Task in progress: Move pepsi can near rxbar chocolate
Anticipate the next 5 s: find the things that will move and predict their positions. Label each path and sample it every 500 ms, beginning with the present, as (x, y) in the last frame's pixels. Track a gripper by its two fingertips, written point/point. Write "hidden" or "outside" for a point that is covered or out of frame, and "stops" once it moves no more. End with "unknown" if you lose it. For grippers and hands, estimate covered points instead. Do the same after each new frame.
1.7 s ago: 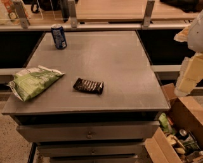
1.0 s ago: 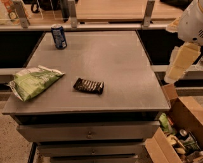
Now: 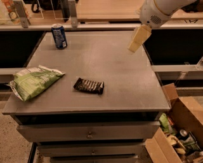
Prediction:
robot gripper: (130, 52)/(137, 12) (114, 47)/(125, 11) (105, 45)/(117, 10) (99, 44)/(112, 10) (89, 42)/(104, 11) (78, 41)/(95, 12) (69, 39)/(86, 13) (62, 40)/(78, 15) (57, 41)/(71, 18) (54, 44)/(67, 21) (52, 44)/(63, 24)

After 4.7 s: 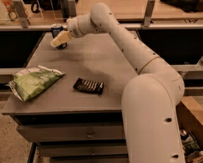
blue pepsi can: (59, 37) (59, 37) (58, 37) (58, 36) (57, 35) (62, 35) (65, 37) (71, 38) (77, 41) (82, 46) (87, 54)
robot gripper: (52, 44)/(65, 22) (52, 43)/(62, 25) (52, 43)/(60, 28) (52, 42)/(58, 30) (53, 41)/(58, 30) (57, 41)/(62, 31) (61, 42)/(66, 32) (66, 44)/(71, 33) (72, 46)/(77, 36) (77, 53)/(82, 41) (81, 61)/(87, 48)

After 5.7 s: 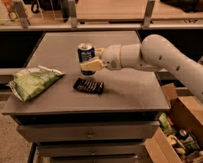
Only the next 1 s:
blue pepsi can: (87, 59) (88, 61) (91, 64)
robot gripper: (81, 66)/(87, 53) (82, 68)/(88, 55) (85, 71)/(91, 59)

